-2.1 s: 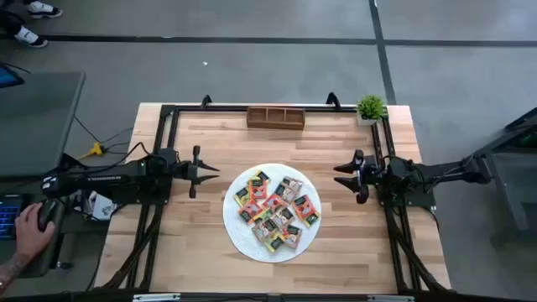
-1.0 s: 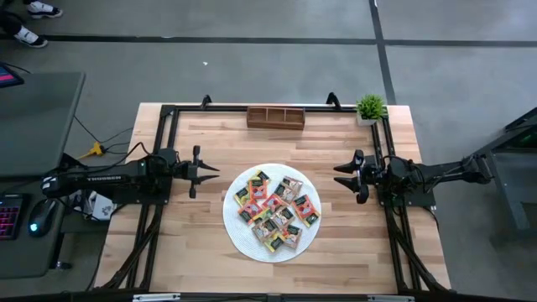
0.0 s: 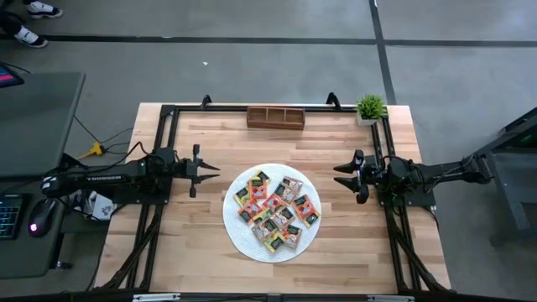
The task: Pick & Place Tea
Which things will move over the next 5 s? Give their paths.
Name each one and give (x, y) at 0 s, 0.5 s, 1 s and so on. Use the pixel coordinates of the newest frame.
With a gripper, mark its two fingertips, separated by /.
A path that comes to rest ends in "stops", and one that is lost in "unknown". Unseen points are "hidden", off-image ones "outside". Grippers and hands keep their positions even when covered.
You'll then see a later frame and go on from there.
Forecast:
robot's left gripper: (220, 170)/(220, 175) (220, 163)/(221, 168) (221, 146)/(222, 151) (227, 145)/(228, 149) (227, 145)/(228, 149) (227, 146)/(228, 151) (227, 149)/(227, 153) (226, 152)/(227, 156) (231, 161)/(231, 165) (238, 167)/(239, 171) (240, 169)/(240, 173)
robot's right gripper: (334, 178)/(333, 169) (334, 178)/(333, 169) (334, 178)/(333, 169) (334, 177)/(333, 168) (337, 171)/(335, 166) (341, 156)/(341, 149) (324, 158)/(328, 149) (295, 173)/(298, 163) (277, 181)/(278, 179) (267, 187)/(267, 187) (265, 193)/(265, 193)

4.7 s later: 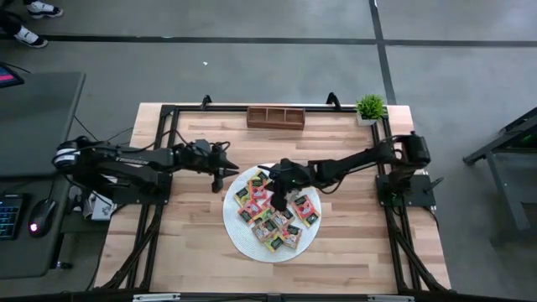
robot's left gripper: (239, 169)/(240, 172) (240, 169)/(240, 173) (241, 168)/(241, 172) (241, 168)/(241, 172) (241, 168)/(241, 172) (241, 169)/(242, 172) (244, 177)/(246, 178) (254, 175)/(256, 176) (251, 177)/(255, 181) stops

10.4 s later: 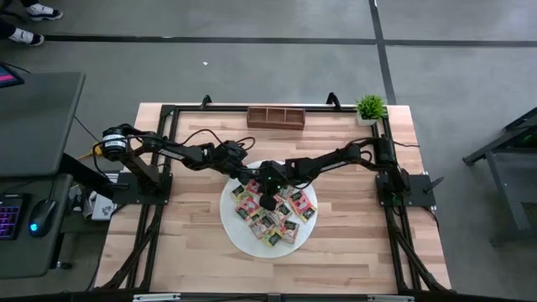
red tea bag: (254, 183) (258, 177) (261, 149) (259, 115) (263, 104) (263, 102) (260, 107) (259, 109) stops
robot's left gripper: (255, 176)/(255, 176) (257, 173)/(257, 173) (261, 141)/(261, 141) (249, 109)/(249, 109) (259, 102)/(259, 102) (250, 92)/(250, 92) (254, 101)/(254, 101) (254, 102)/(254, 102) (253, 103)/(254, 105) (254, 90)/(255, 94) (261, 115)/(260, 119)
robot's right gripper: (257, 192)/(257, 192) (261, 187)/(261, 187) (274, 176)/(274, 176) (276, 183)/(276, 183) (278, 179)/(278, 179) (278, 177)/(278, 177) (278, 177)/(278, 177) (278, 177)/(278, 177) (278, 178)/(278, 178) (279, 178)/(279, 178) (289, 188)/(289, 188)

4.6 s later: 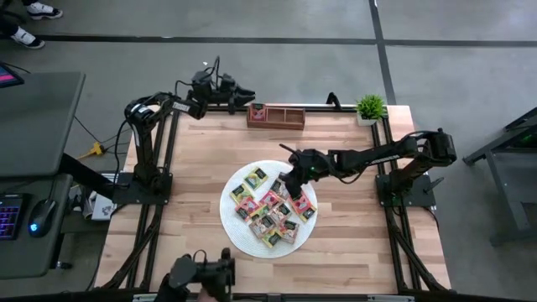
robot's left gripper: (256, 93)/(256, 97) (261, 120)/(260, 123) (273, 157)/(272, 161) (281, 170)/(281, 174) (281, 176)/(282, 180) (283, 178)/(283, 182) (289, 179)/(289, 184) (288, 183)/(288, 188) (286, 189)/(288, 193) (285, 189)/(289, 195) (290, 195)/(294, 202)
robot's right gripper: (281, 179)/(281, 179) (294, 194)/(294, 194) (302, 203)/(302, 203) (309, 201)/(309, 201) (309, 203)/(309, 203) (309, 203)/(309, 203) (308, 202)/(308, 202) (305, 208)/(305, 208) stops

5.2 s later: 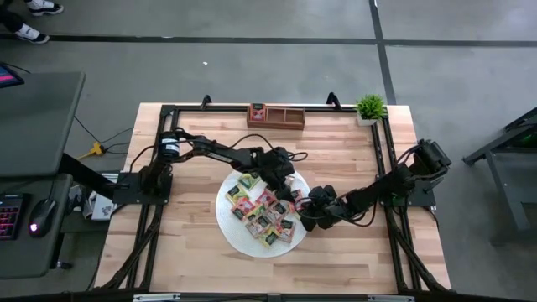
red tea bag: (295, 200) (295, 200) (295, 200) (296, 197) (294, 182) (272, 146) (258, 117) stops
robot's left gripper: (291, 195)/(295, 202) (292, 197)/(293, 201) (292, 200)/(292, 200) (293, 197)/(293, 197) (289, 178)/(289, 178) (267, 143)/(267, 143) (256, 118)/(256, 118) (253, 103)/(253, 103) (254, 108)/(254, 108) stops
robot's right gripper: (302, 205)/(302, 205) (302, 205)/(302, 205) (302, 205)/(302, 205) (300, 206)/(300, 206) (304, 200)/(304, 200) (304, 197)/(304, 197) (303, 191)/(303, 191) stops

